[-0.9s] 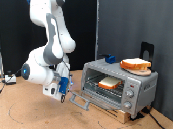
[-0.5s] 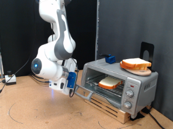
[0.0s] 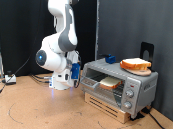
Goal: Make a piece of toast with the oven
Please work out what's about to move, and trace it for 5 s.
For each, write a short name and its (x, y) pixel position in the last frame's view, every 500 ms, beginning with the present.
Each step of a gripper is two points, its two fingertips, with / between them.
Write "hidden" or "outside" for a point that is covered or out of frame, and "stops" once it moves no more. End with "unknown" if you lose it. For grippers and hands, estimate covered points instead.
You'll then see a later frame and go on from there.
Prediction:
glass oven door with handle: (99, 90) (102, 85) (104, 85) stops
gripper: (77, 79)/(80, 65) (85, 72)/(86, 59) (85, 74)/(89, 61) (78, 75)/(82, 62) (76, 79)/(82, 66) (74, 83)/(78, 69) (82, 84)/(84, 69) (88, 92)/(92, 77) (90, 89)/(92, 74) (100, 104)/(103, 88) (103, 102)/(104, 86)

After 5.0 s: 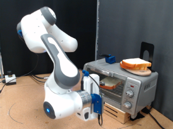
gripper: (103, 102)/(104, 86) (113, 109)/(114, 93) (115, 113)/(116, 97) (117, 113)/(118, 97) (123, 113)/(124, 97) (126, 114)/(127, 98) (126, 111)/(127, 102) (127, 107)/(127, 105) stops

